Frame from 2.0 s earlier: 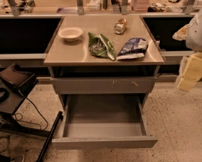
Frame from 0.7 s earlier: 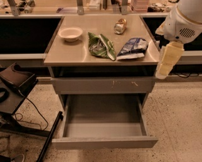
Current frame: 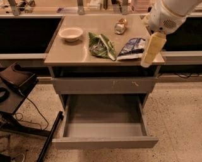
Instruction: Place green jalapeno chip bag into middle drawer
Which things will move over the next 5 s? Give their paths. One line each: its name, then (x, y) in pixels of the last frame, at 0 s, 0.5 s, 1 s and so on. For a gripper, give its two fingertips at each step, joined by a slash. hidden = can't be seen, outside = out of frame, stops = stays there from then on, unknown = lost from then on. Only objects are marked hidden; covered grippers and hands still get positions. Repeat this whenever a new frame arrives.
green jalapeno chip bag: (101, 47) (101, 47) (101, 47) (101, 47) (101, 47) (101, 47) (101, 47) (101, 46) (100, 45) (102, 40) (109, 27)
robot gripper with yellow fingers: (145, 65)/(144, 59) (129, 59)/(128, 53) (113, 53)/(112, 47) (101, 48)/(101, 42) (99, 46)/(98, 40) (100, 51)/(99, 44) (101, 57)/(100, 49) (99, 53)/(99, 47) (98, 50)/(97, 46) (99, 43)/(99, 40) (107, 31)/(106, 28)

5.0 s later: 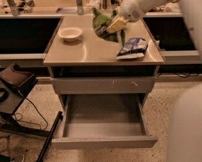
green jalapeno chip bag: (109, 27) (114, 46) (116, 67) (118, 82) (118, 97) (119, 113) (119, 121) (118, 121) (116, 121) (118, 121) (119, 122)
robot gripper with yellow fingers: (107, 31)/(106, 28) (114, 50)/(113, 47) (117, 71)/(115, 68) (118, 86)/(117, 83) (118, 101)/(116, 98) (117, 116)/(116, 113) (117, 124)/(116, 121) (116, 123)/(115, 120) (115, 122)/(114, 120) (115, 123)/(115, 120) (116, 124)/(116, 121)

